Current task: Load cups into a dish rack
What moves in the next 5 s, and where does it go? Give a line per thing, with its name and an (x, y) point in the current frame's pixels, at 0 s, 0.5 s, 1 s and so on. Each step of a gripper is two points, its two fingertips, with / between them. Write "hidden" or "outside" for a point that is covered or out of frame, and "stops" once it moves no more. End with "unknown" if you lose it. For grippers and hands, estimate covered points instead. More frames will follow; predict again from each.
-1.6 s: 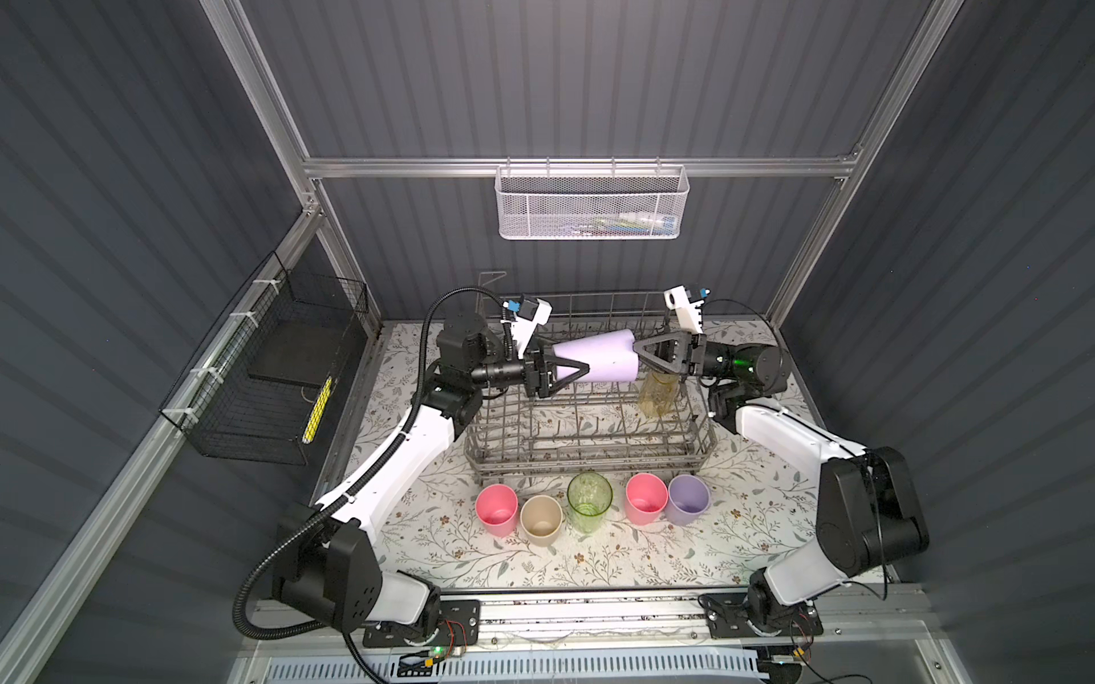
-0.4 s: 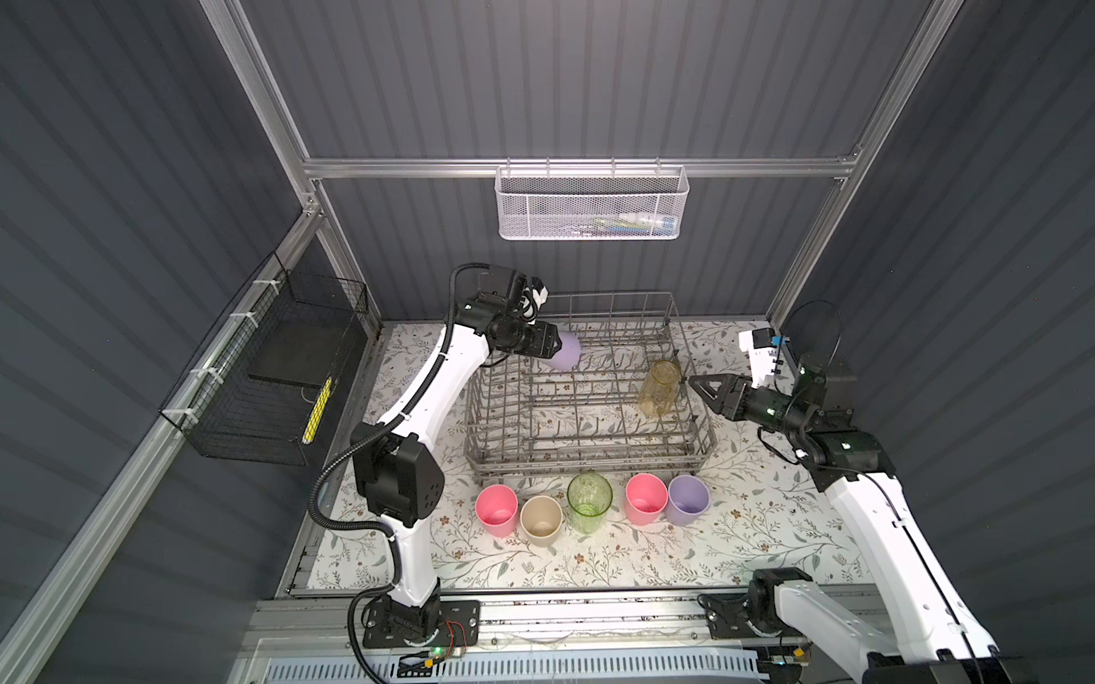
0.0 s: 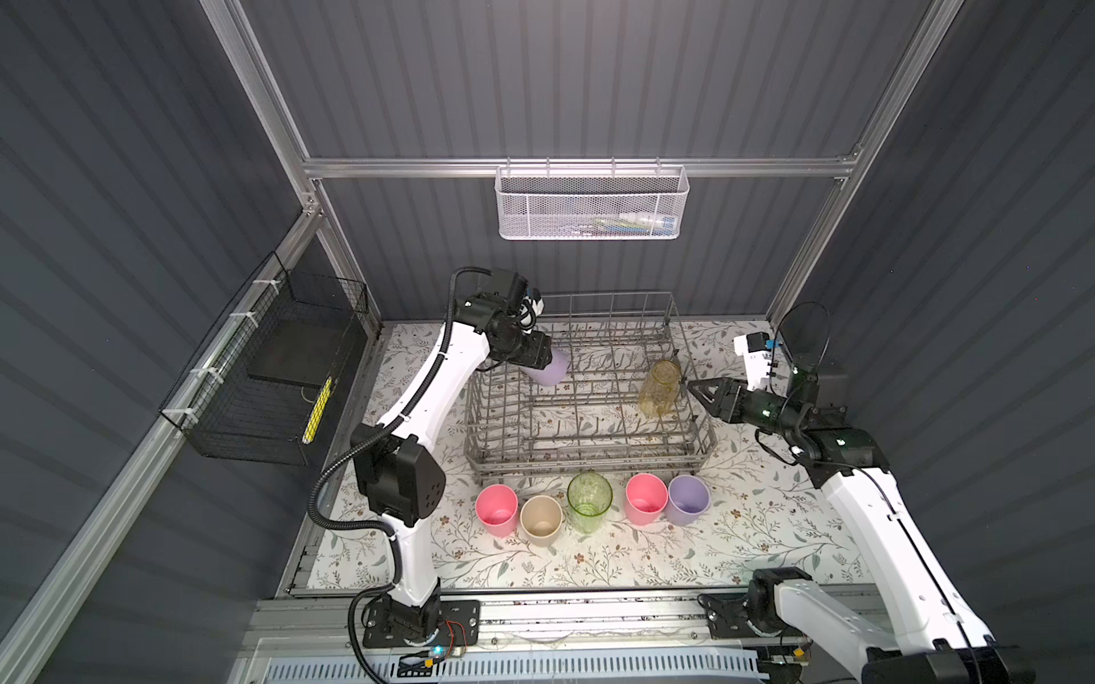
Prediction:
tall lavender cup: (546, 363) (545, 376) stops
green translucent cup: (589, 501) (589, 501) (589, 501) (589, 501) (589, 501) (589, 501) (589, 501) (589, 501) (589, 501) (590, 506) (613, 470)
robot's left gripper: (523, 355)/(549, 361) (527, 369)/(553, 376) (527, 373)/(552, 381) (528, 367)/(562, 379) (526, 335)/(565, 348) (519, 320)/(562, 331) (521, 326)/(563, 336) stops
robot's right gripper: (689, 385)/(699, 386) (687, 390)/(697, 391) (683, 393)/(694, 395) (682, 395)/(694, 397) (682, 404)/(700, 403) (638, 470)/(654, 453) (598, 521)/(608, 497) (590, 522)/(595, 505) (587, 529)/(590, 516) (587, 525)/(587, 523) (606, 495)/(607, 492)

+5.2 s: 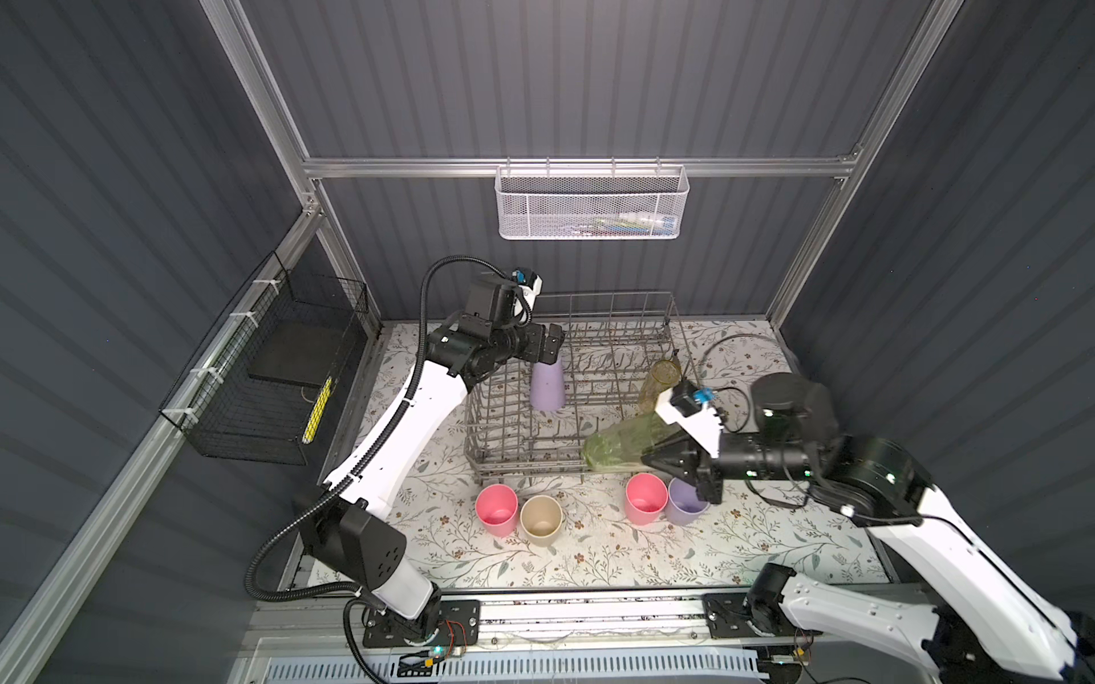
green translucent cup: (626, 443) (626, 398) (630, 367) (629, 360) (626, 358) (624, 357) (621, 359) (621, 359) stops
robot's left gripper: (520, 326)/(562, 337) (544, 318)/(576, 329) (572, 328)/(587, 344) (579, 341)/(589, 357) (591, 351)/(599, 366) (595, 354)/(603, 368) (596, 355)/(602, 366) (595, 356)/(601, 367) (595, 355)/(601, 366) (593, 352)/(600, 363) (588, 345)/(597, 356)
robot's right gripper: (642, 458)/(642, 456) (651, 397)/(651, 397) (659, 365)/(659, 365) (656, 358)/(655, 358) (654, 353)/(653, 354) (652, 355)/(651, 355) (648, 357)/(648, 357) (646, 358)/(646, 358) (645, 357)/(645, 357) (655, 354)/(651, 356) (672, 357)/(667, 359)

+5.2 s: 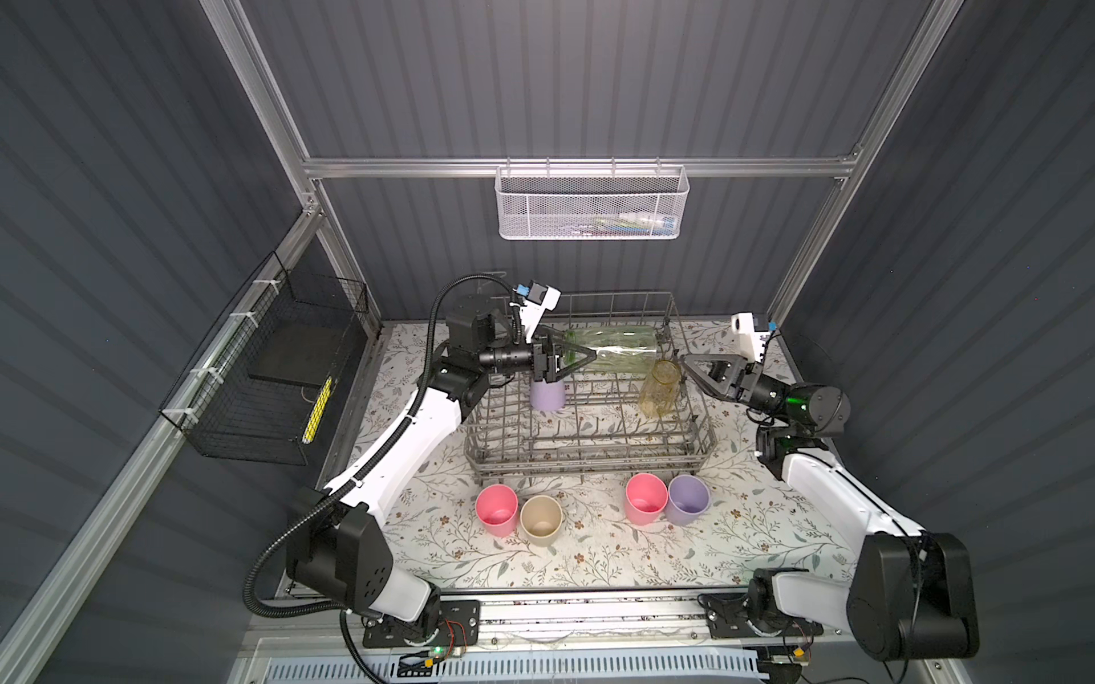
green translucent cup: (613, 351) (600, 346) (593, 352) (596, 367) (598, 374) stops
robot's left gripper: (584, 342)/(593, 353) (568, 324)/(587, 332) (565, 351)/(588, 358) (573, 354)/(596, 363) (580, 358)/(603, 370) (583, 365)/(605, 378) (585, 362)/(606, 376) (586, 362)/(608, 376) (589, 363)/(614, 379) (585, 367)/(616, 387) (582, 337)/(616, 359)
robot's right gripper: (684, 360)/(679, 361) (707, 355)/(710, 354) (708, 388)/(715, 391) (707, 391)/(714, 394) (705, 393)/(712, 397) stops

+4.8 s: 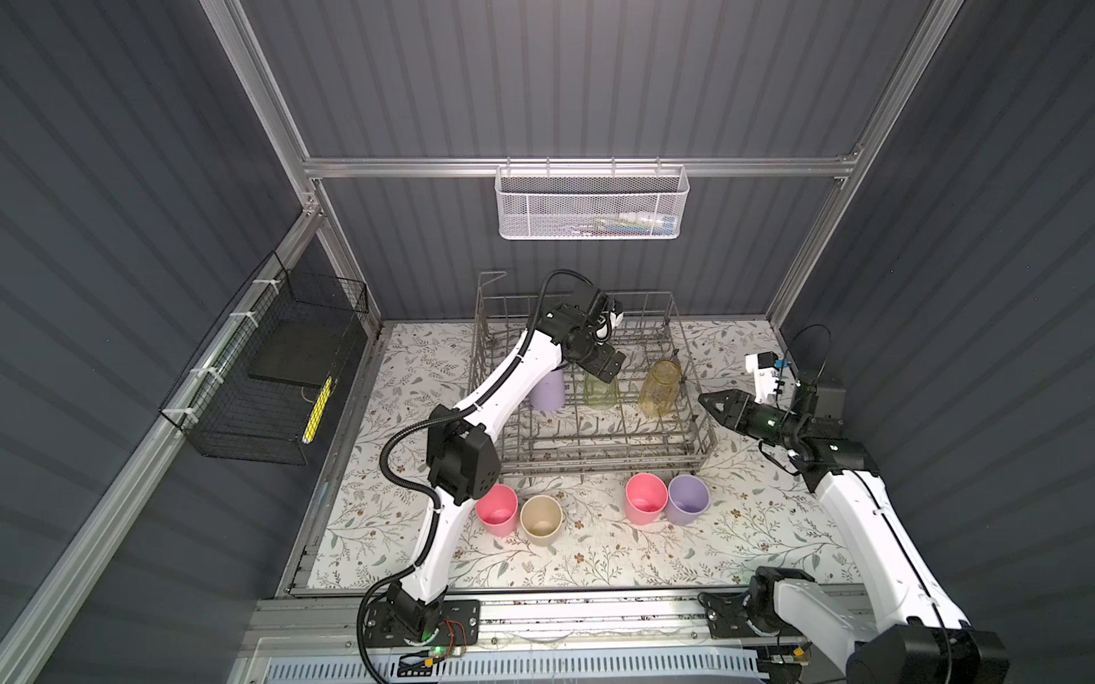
pink cup: (645, 499) (645, 499) (645, 499) (645, 499) (645, 499) hidden (638, 501) (643, 439) (631, 387) (624, 367) (623, 358)
robot's left gripper: (584, 350)/(617, 370) (571, 325)/(609, 347) (558, 322)/(599, 343) (552, 319)/(594, 339) (549, 323)/(591, 343) (549, 326)/(591, 346) (549, 326)/(591, 346) (550, 324)/(592, 346) (568, 325)/(597, 343) (595, 337)/(610, 356) (602, 344)/(612, 360)
robot's right gripper: (700, 398)/(707, 402) (702, 399)/(709, 402) (672, 447)/(682, 443) (635, 504)/(646, 492) (622, 513)/(633, 501) (621, 517)/(631, 506) (626, 509)/(626, 508) (641, 447)/(641, 446) (644, 385)/(644, 385) (641, 363)/(641, 363) (642, 354)/(642, 354)

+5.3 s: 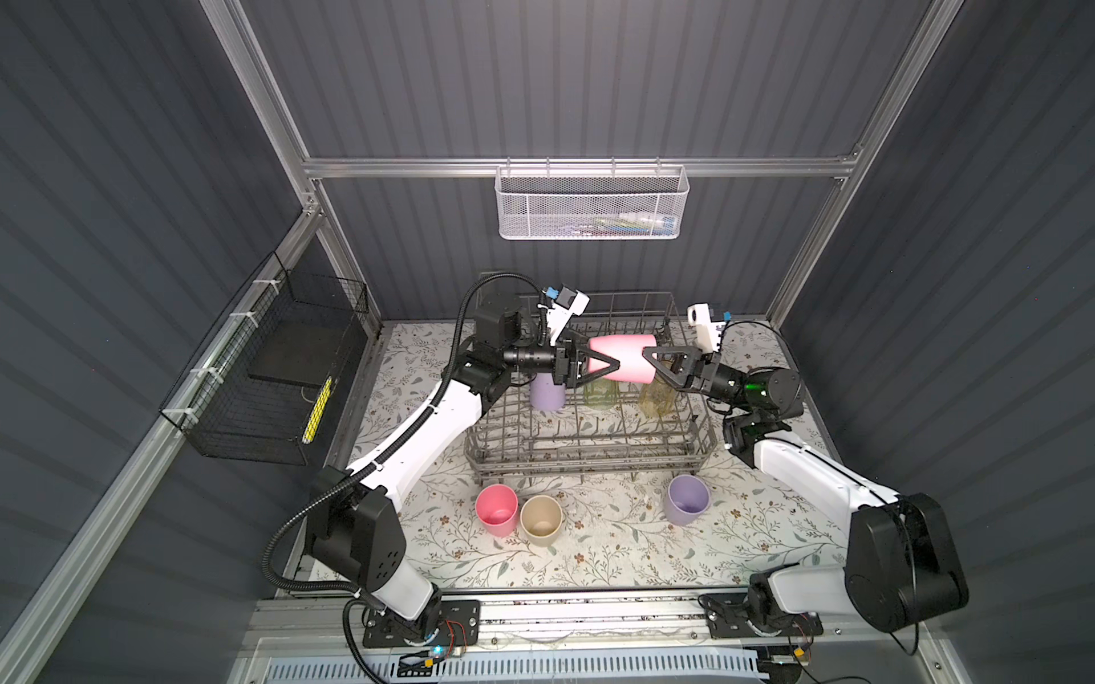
pink cup: (623, 357) (621, 357) (613, 354) (581, 367) (547, 402) (546, 417) (546, 429) stops
robot's left gripper: (608, 349)/(617, 363) (609, 351)/(616, 363) (597, 347)/(609, 360) (558, 358)/(582, 367) (527, 392)/(554, 401) (529, 405)/(555, 415) (533, 416)/(559, 428) (534, 423)/(559, 435) (531, 426)/(564, 442) (523, 387)/(564, 405) (522, 348)/(567, 364)
robot's right gripper: (642, 354)/(642, 354) (641, 354)/(641, 354) (669, 354)/(663, 355) (691, 367)/(694, 366) (686, 393)/(693, 395) (685, 393)/(693, 395) (684, 395)/(691, 397) (683, 400)/(691, 402) (684, 402)/(692, 404) (689, 410)/(698, 411) (687, 456)/(703, 455)

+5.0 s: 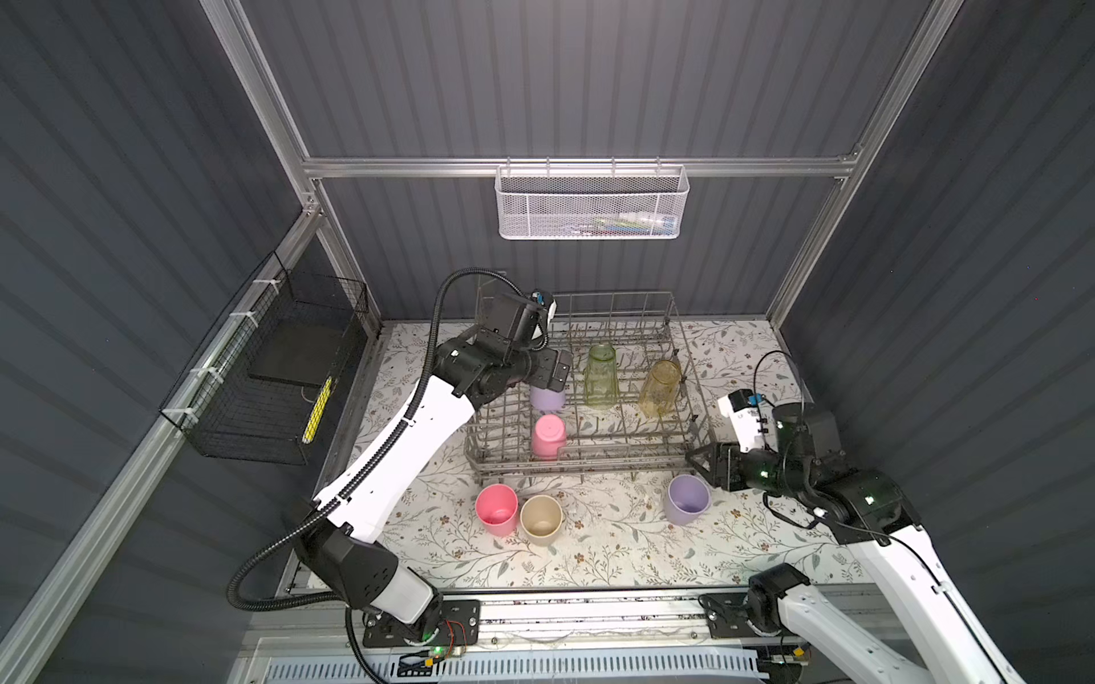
short lavender cup: (686, 499) hidden hidden hidden (655, 457) (636, 404) (620, 363) stops
robot's left gripper: (522, 348)/(567, 364) (536, 340)/(579, 355) (538, 339)/(581, 355) (538, 339)/(581, 355) (539, 340)/(582, 355) (553, 338)/(586, 348) (581, 343)/(602, 354) (590, 354)/(606, 364) (598, 356)/(611, 365) stops
robot's right gripper: (687, 456)/(703, 455) (669, 499)/(690, 493) (659, 503)/(675, 498) (668, 500)/(668, 500) (657, 451)/(657, 450) (652, 384)/(652, 384) (646, 356)/(646, 356) stops

